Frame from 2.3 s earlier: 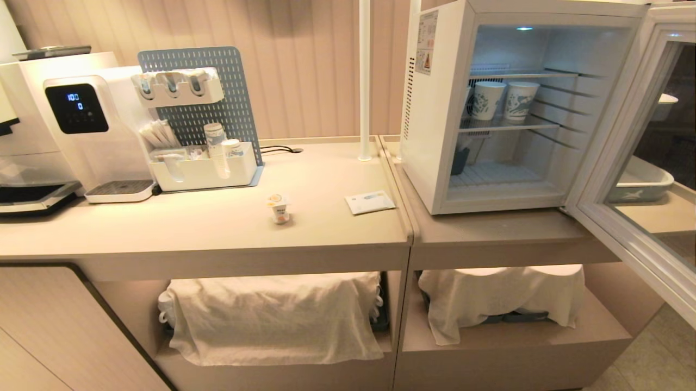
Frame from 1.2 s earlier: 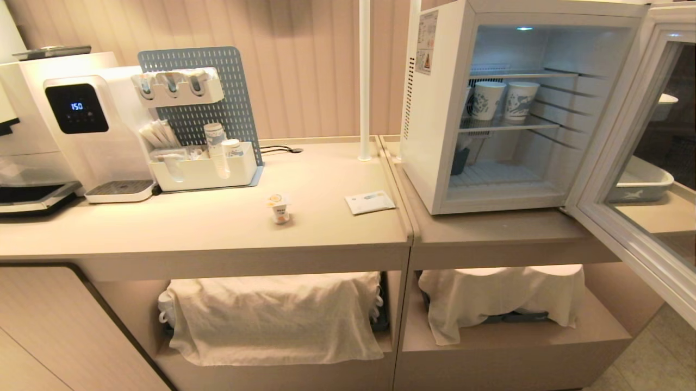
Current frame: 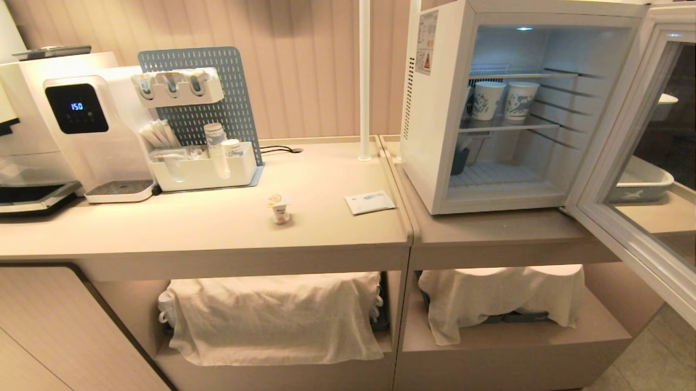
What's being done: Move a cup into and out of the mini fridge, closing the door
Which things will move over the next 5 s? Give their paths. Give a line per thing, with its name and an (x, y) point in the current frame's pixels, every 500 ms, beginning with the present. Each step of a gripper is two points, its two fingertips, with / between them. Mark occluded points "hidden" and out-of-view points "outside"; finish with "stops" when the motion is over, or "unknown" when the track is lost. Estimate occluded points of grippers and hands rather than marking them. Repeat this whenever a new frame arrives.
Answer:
white mini fridge door with glass window: (674, 150) (674, 150) (679, 150) (689, 152) (693, 160) (695, 167) (695, 157) (691, 150) (670, 150) (645, 150) (635, 144)

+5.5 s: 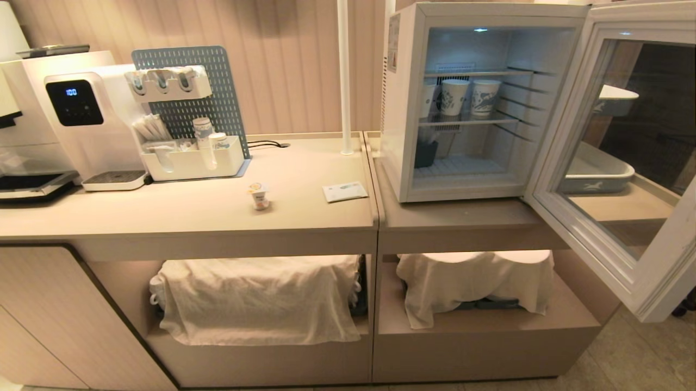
white mini fridge door with glass window: (625, 139) (601, 140) (586, 141) stops

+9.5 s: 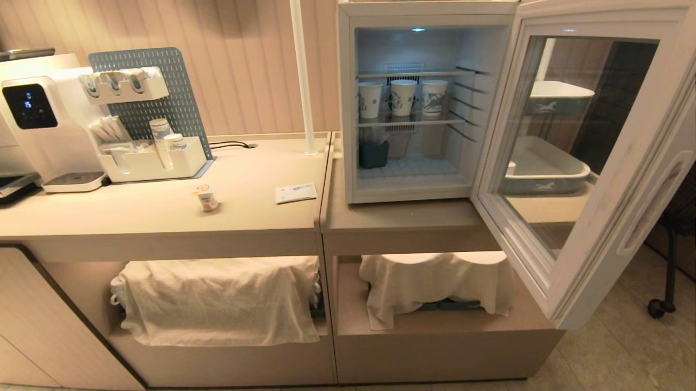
white mini fridge door with glass window: (581, 141) (581, 141) (581, 141) (582, 141) (582, 141) (583, 141) (585, 141) (587, 141) (593, 141) (602, 140) (608, 140)
robot's right gripper: outside outside (673, 188)/(672, 190) (612, 189)/(612, 190) (600, 194)/(601, 195) (605, 191)/(606, 191) (617, 189)/(619, 189) (636, 189)/(638, 190) (659, 189)/(660, 189) (687, 188)/(689, 188) outside

